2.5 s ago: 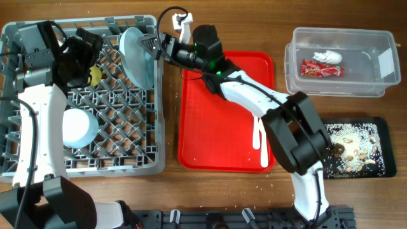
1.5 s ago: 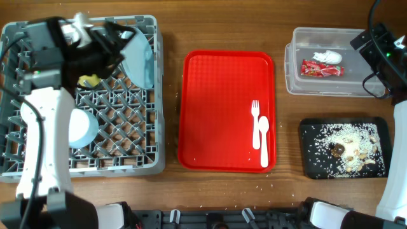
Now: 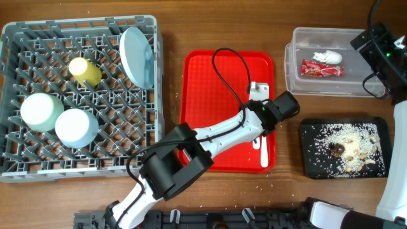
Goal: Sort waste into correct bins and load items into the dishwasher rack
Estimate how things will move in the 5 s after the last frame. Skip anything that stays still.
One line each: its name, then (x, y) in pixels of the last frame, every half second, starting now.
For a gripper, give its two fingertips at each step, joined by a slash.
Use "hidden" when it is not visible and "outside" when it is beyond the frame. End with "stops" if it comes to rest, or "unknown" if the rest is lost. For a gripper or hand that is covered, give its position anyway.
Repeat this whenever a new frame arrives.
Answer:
white plastic fork: (256, 124) (238, 108) (221, 92) (168, 84) (112, 82) (137, 88) stops
robot's left gripper: (245, 112)/(260, 113) (247, 117)/(253, 118) (241, 113)/(241, 113) (108, 53)/(108, 53) (113, 77)/(113, 77) (122, 79)/(136, 79) (124, 72)/(143, 69) (233, 109)/(258, 106) (253, 116)/(274, 119) (264, 139)/(278, 144) (258, 135)/(268, 137)

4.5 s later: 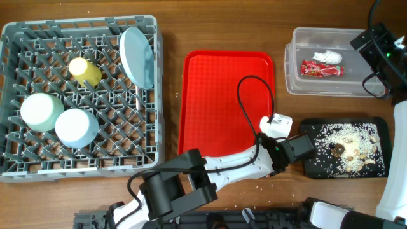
light blue plate: (137, 58) (137, 58) (137, 58) (137, 58) (137, 58) (137, 58) (146, 57) stops
white plastic spoon: (265, 141) (265, 141) (247, 125) (226, 106) (189, 88) (93, 76) (126, 80) (132, 82) stops
robot's left gripper: (264, 139)/(278, 144) (258, 135)/(268, 137) (260, 132)/(265, 133) (237, 104)/(237, 104) (166, 55)/(166, 55) (96, 65)/(96, 65) (123, 68)/(134, 67) (79, 63)/(111, 51) (103, 155)/(132, 141) (104, 143)/(135, 135) (97, 122)/(131, 119)

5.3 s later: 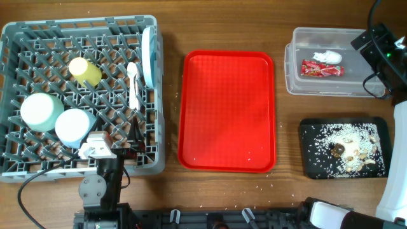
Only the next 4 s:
robot's right gripper: (363, 35)/(387, 64) (363, 35)/(387, 64) (362, 37)/(387, 66) (308, 81)/(346, 82) (289, 115)/(324, 110) (287, 119)/(323, 113) stops

